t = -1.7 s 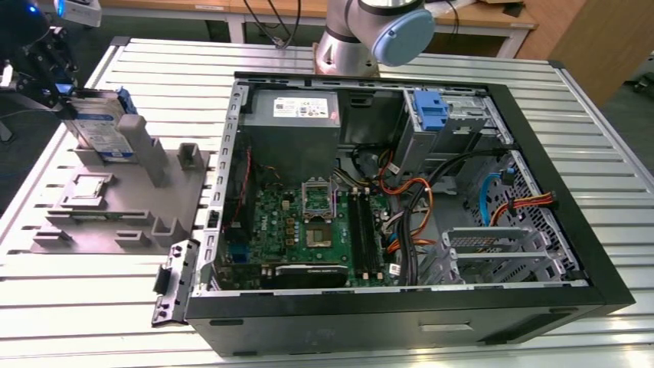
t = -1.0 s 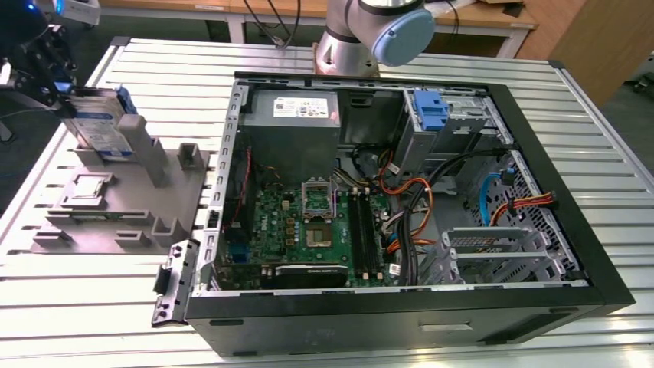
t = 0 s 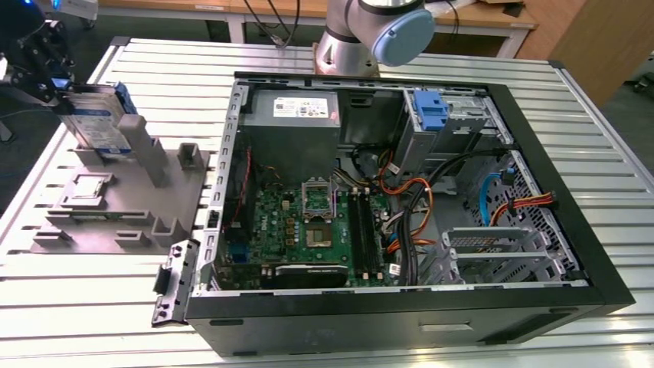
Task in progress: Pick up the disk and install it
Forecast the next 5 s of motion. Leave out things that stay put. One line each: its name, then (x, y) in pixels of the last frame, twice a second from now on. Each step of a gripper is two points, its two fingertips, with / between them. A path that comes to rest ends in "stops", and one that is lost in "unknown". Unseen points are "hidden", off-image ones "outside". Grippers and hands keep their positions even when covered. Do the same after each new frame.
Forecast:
gripper: (72, 100)/(64, 113) (72, 100)/(64, 113) (71, 99)/(63, 112) (71, 99)/(63, 111) (70, 98)/(62, 111) (70, 97)/(61, 110) (69, 95)/(60, 108) (68, 94)/(59, 107) (66, 92)/(58, 105) stops

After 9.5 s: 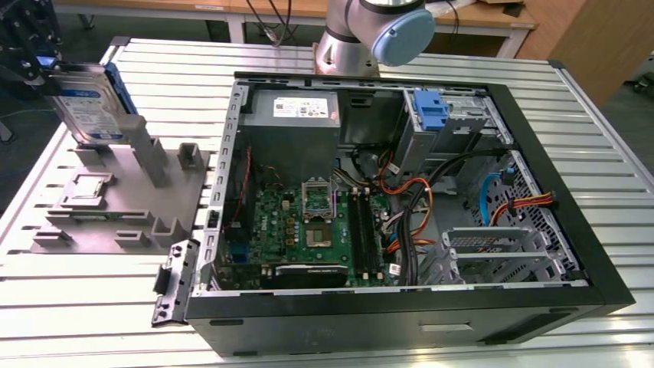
hard disk in blue caddy: (95, 106) (93, 104) (92, 101) (90, 99) (90, 97) stops
gripper: (60, 81)/(51, 94) (59, 80)/(50, 94) (58, 79)/(49, 92) (56, 75)/(47, 88) (53, 71)/(44, 84) stops

